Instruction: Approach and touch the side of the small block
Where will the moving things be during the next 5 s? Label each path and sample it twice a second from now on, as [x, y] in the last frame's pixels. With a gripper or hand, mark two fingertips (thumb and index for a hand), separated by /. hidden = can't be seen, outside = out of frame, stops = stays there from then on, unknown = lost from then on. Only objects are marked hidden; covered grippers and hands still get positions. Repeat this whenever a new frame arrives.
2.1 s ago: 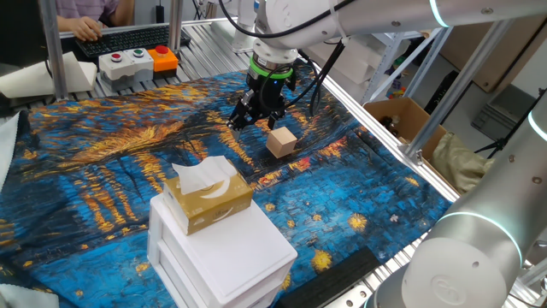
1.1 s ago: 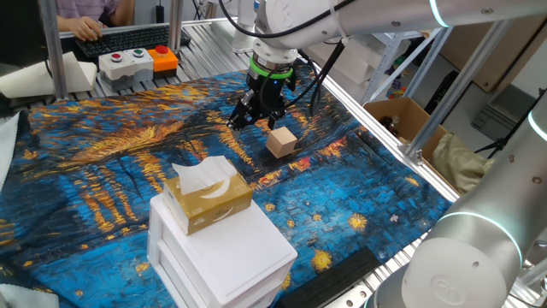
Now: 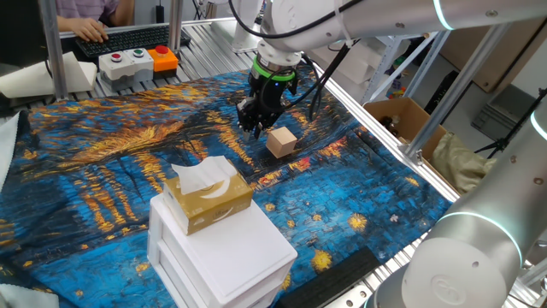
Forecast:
gripper: [245, 138]/[256, 137] [246, 138]/[253, 137] [246, 139]/[253, 138] [245, 139]/[252, 139] [245, 140]/[252, 139] [247, 141]/[247, 141] [249, 140]/[249, 140] [253, 134]/[253, 134] [255, 132]/[255, 132] [255, 129]/[255, 129] [256, 128]/[256, 128]

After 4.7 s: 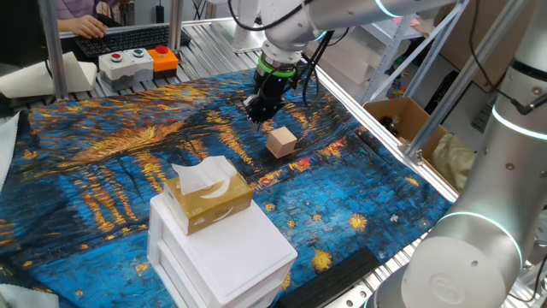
gripper: [255, 129]/[255, 129] [256, 128]/[256, 128] [257, 132]/[257, 132] [257, 138]/[257, 138] [257, 143]/[257, 143] [259, 141]/[259, 141] [265, 137]/[265, 137] stops

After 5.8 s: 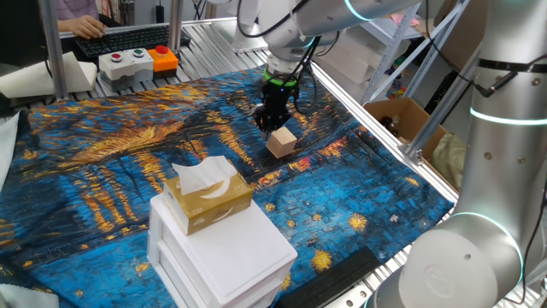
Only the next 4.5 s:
human hand: [104, 29]/[102, 36] [104, 29]/[102, 36] [104, 29]/[102, 36] [104, 29]/[102, 36] [104, 29]/[102, 36] [104, 29]/[102, 36] [104, 29]/[102, 36] [104, 29]/[102, 36] [122, 29]/[126, 32] [149, 30]/[162, 28]

